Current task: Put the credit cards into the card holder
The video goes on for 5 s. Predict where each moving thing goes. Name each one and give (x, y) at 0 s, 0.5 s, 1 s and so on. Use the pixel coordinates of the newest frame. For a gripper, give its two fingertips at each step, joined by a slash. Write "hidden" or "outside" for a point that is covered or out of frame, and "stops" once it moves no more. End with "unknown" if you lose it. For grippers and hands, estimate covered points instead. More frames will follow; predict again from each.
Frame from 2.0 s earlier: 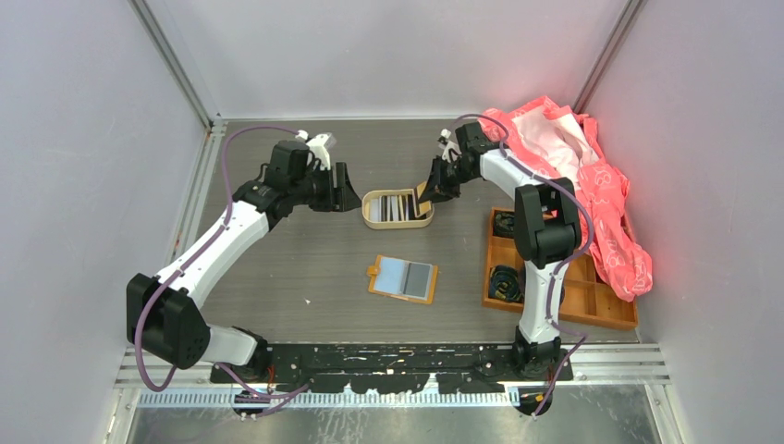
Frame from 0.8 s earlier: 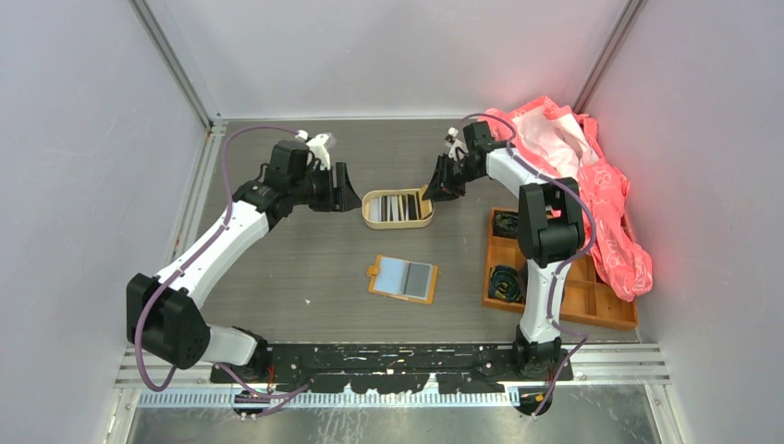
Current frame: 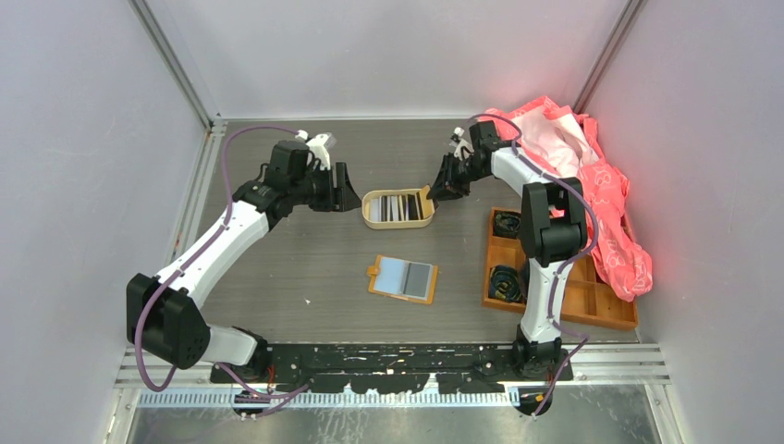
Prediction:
black credit card: (419, 205) (419, 205) (420, 205) (436, 199) (440, 200) (444, 195) (415, 205) (388, 212) (383, 218) (381, 235) (377, 264)
robot's left gripper: (343, 202)/(361, 202) (343, 202)/(361, 202) (343, 202)/(361, 202) (343, 202)/(361, 202) (343, 202)/(361, 202) (351, 200)/(371, 202) (365, 225)/(374, 224) (372, 214)/(375, 212) (375, 208)/(377, 207) (374, 223)/(374, 223) (378, 258)/(378, 258)
robot's right gripper: (428, 197)/(432, 199) (431, 197)/(434, 199) (433, 199)/(433, 199) (440, 197)/(440, 197) (445, 196)/(445, 196) (453, 190)/(453, 190) (420, 205)/(420, 205) (400, 207)/(400, 207) (391, 214)/(391, 214) (404, 229)/(409, 220) (426, 301)/(424, 295)

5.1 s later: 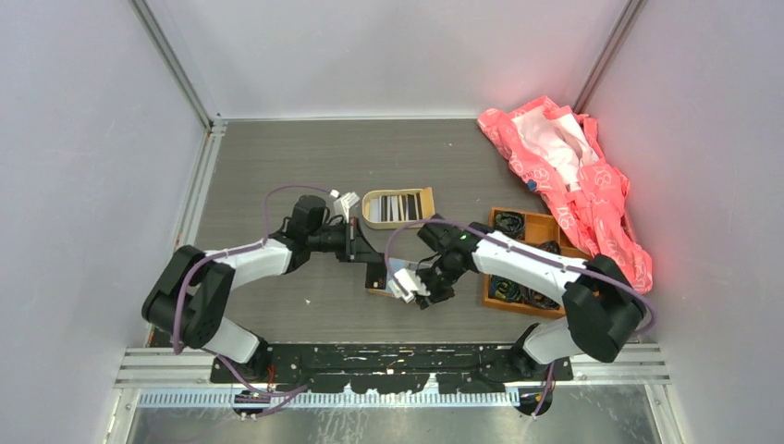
black credit card: (376, 272) (389, 268) (395, 265) (394, 267) (395, 269) (397, 272) (399, 274) (402, 277) (407, 279) stops
robot's left gripper: (381, 259)/(381, 259) (397, 256)/(397, 256) (401, 252)/(402, 252) (397, 258)/(398, 257) (398, 262)/(398, 262) (399, 264)/(400, 264) (400, 266)/(401, 265) (401, 266)/(401, 266) stops
robot's right gripper: (421, 308)/(419, 305) (427, 310)/(425, 309) (434, 299)/(433, 298) (436, 299)/(434, 297) (438, 295)/(436, 291) (437, 292)/(435, 288) stops

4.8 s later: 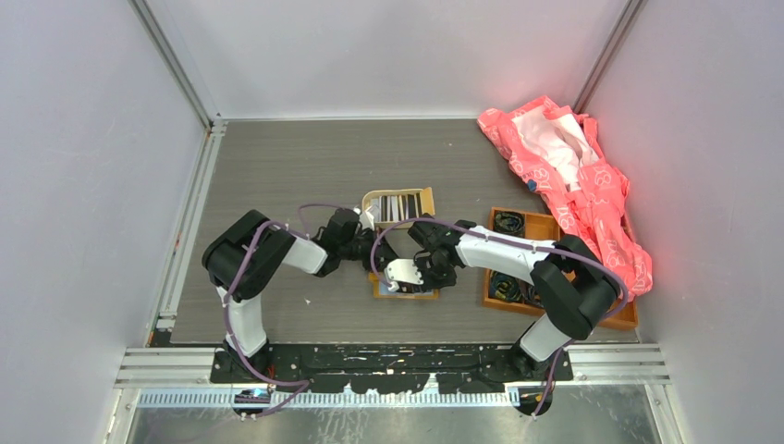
robot's left gripper: (406, 267)/(406, 267) (407, 267)/(408, 266) (408, 267)/(409, 267) (409, 267)/(410, 267) (409, 267)/(410, 267) (409, 267)/(410, 267) (408, 268)/(411, 266) (403, 266)/(407, 264) (394, 265)/(398, 263) (393, 273)/(394, 272) (392, 274)/(393, 274)
robot's right gripper: (437, 287)/(435, 282) (439, 287)/(436, 277) (411, 279)/(410, 278) (386, 284)/(386, 284) (391, 278)/(390, 278) (392, 275)/(392, 274) (400, 274)/(400, 273) (409, 273)/(409, 273) (409, 272)/(409, 271) (410, 279)/(409, 278) (415, 273)/(415, 272)

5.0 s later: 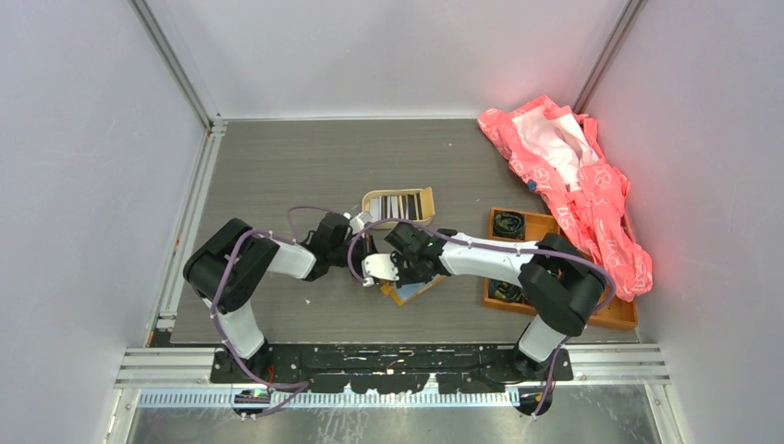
orange card holder with blue pockets: (409, 275) (409, 274) (409, 272) (410, 271) (410, 269) (412, 267) (415, 265) (415, 263) (411, 261) stops
robot's left gripper: (392, 274)/(393, 274) (392, 275)/(393, 274) (392, 275)/(393, 275) (394, 276)/(395, 276) (388, 259)/(390, 258) (375, 256)/(378, 256) (363, 252)/(372, 254) (350, 264)/(364, 264) (350, 268)/(360, 266) (344, 267)/(355, 265) (338, 251)/(357, 253)
robot's right gripper: (415, 273)/(415, 272) (415, 276)/(415, 275) (417, 276)/(417, 275) (420, 271)/(420, 267) (417, 276)/(423, 247) (421, 269)/(429, 243) (426, 259)/(431, 246) (427, 269)/(427, 263) (426, 290)/(426, 290) (398, 287)/(398, 287) (418, 246)/(419, 242)

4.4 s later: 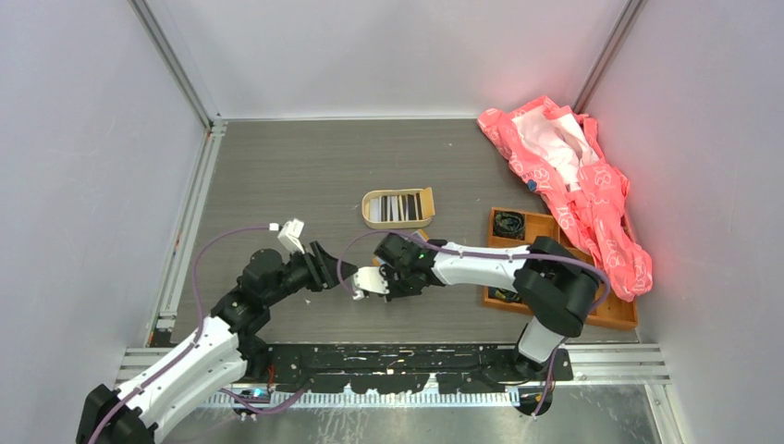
robot's left gripper: (345, 267)/(355, 266) (339, 253)/(355, 254) (341, 223)/(366, 235) (333, 228)/(359, 244) stops
robot's right gripper: (402, 288)/(402, 288) (410, 258)/(411, 255) (448, 210)/(470, 181) (445, 202)/(465, 190) (427, 179)/(441, 179) (426, 191)/(439, 191) (427, 202)/(436, 203) (422, 201)/(429, 202) stops

